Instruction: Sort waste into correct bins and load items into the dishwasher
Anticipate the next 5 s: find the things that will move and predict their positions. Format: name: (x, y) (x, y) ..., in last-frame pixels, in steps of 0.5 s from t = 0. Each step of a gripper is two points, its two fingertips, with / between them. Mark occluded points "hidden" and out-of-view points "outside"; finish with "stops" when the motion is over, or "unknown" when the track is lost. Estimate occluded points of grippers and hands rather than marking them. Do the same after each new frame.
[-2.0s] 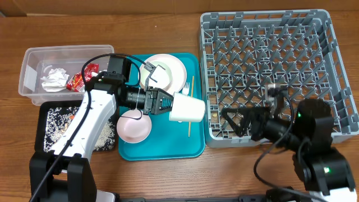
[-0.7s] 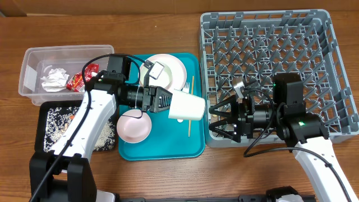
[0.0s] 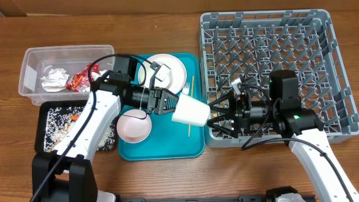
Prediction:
white cup: (191, 111) (191, 111) (191, 109) (191, 108) (192, 109) (192, 109) (192, 109) (191, 108) (190, 106) (200, 93) (224, 84)
robot's left gripper: (187, 105)/(187, 105) (187, 104)/(187, 104) (187, 104)/(187, 104) (187, 104)/(187, 104) (188, 104)/(188, 105) (188, 105)/(188, 105) (188, 105)/(188, 105) (188, 106)/(188, 106) (183, 102)/(183, 103) (177, 100)/(178, 100) (173, 104)/(175, 105)
robot's right gripper: (207, 123)/(208, 106) (201, 130)/(200, 110) (194, 132)/(194, 111) (193, 128)/(193, 107) (193, 124)/(193, 104) (193, 123)/(193, 104) (193, 120)/(193, 105) (192, 118)/(192, 103) (191, 116)/(193, 101) (193, 108)/(197, 95) (222, 89)/(232, 86)

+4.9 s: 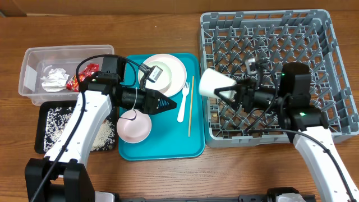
white cup: (217, 85) (250, 79) (264, 88) (266, 99) (266, 99) (264, 101) (263, 106) (260, 106) (255, 107) stops
robot's left gripper: (173, 104)/(175, 105) (171, 106)/(173, 107) (174, 106)/(177, 106) (177, 108)/(180, 109) stops
robot's right gripper: (216, 91)/(224, 86) (245, 84)/(261, 86) (260, 96)/(278, 100) (261, 100)/(280, 104) (258, 100)/(277, 104) (261, 100)/(278, 106) (258, 103)/(275, 110) (253, 103)/(270, 109) (250, 104)/(268, 109) stops

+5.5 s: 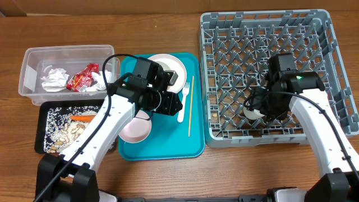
pink bowl: (134, 126) (134, 126) (134, 126) (134, 126) (134, 126) (134, 126) (134, 126) (132, 129) (133, 132) stops
robot's left gripper: (172, 105)/(181, 107) (172, 105)/(181, 107) (171, 111)/(171, 111) (140, 117)/(140, 117) (130, 127)/(135, 127) (121, 131)/(130, 130) (118, 130)/(129, 128) (120, 138)/(126, 137) (129, 135)/(130, 135) (119, 130)/(129, 128) (112, 135)/(128, 132)

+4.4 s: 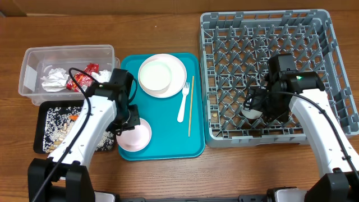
pink bowl: (134, 135) (135, 134) (136, 134) (137, 134) (137, 134) (137, 134) (137, 135) (137, 135) (137, 135) (140, 134) (149, 131)
robot's left gripper: (127, 128)/(130, 127) (112, 132)/(128, 128) (113, 140)/(128, 137) (119, 140)/(126, 139) (120, 134)/(128, 132) (123, 134)/(134, 131) (137, 133)/(147, 132) (151, 132)/(152, 132) (153, 130)/(153, 130) (154, 132)/(154, 132) (165, 129)/(165, 129)

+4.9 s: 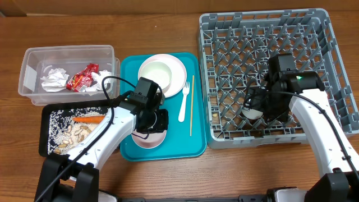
pink bowl: (149, 131) (149, 131) (149, 131) (149, 131) (150, 131) (153, 130) (165, 118) (179, 103) stops
robot's left gripper: (165, 127)/(165, 127) (149, 117)/(152, 117) (131, 124)/(142, 122) (130, 133)/(142, 132) (133, 138)/(140, 137) (137, 135)/(137, 135) (147, 111)/(147, 111) (162, 105)/(162, 105) stops
robot's right gripper: (245, 106)/(269, 113) (245, 106)/(269, 113) (245, 106)/(270, 113) (245, 106)/(269, 113) (245, 106)/(269, 113) (251, 90)/(279, 98) (234, 95)/(261, 99) (203, 112)/(225, 107) (189, 114)/(209, 107) (186, 110)/(205, 104) (182, 107)/(198, 102)

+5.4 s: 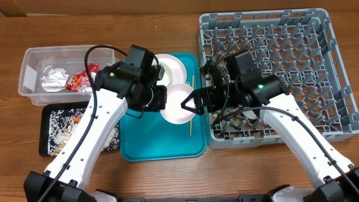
pink bowl: (179, 103) (179, 104) (181, 104) (182, 104) (182, 105) (182, 105) (186, 101) (196, 77) (217, 46) (236, 25) (241, 29)
robot's left gripper: (163, 105)/(163, 105) (163, 105)/(164, 105) (162, 104)/(165, 104) (163, 103)/(165, 103) (164, 103)/(166, 103) (164, 103)/(166, 103) (164, 100)/(174, 100) (159, 94)/(186, 94) stops
robot's right gripper: (183, 106)/(197, 101) (191, 100)/(200, 97) (198, 97)/(199, 96) (198, 101)/(201, 100) (198, 102)/(200, 102) (200, 104)/(200, 104) (199, 99)/(199, 99) (212, 72)/(212, 72) (236, 39)/(236, 39) (252, 24)/(252, 24) (256, 27)/(256, 27)

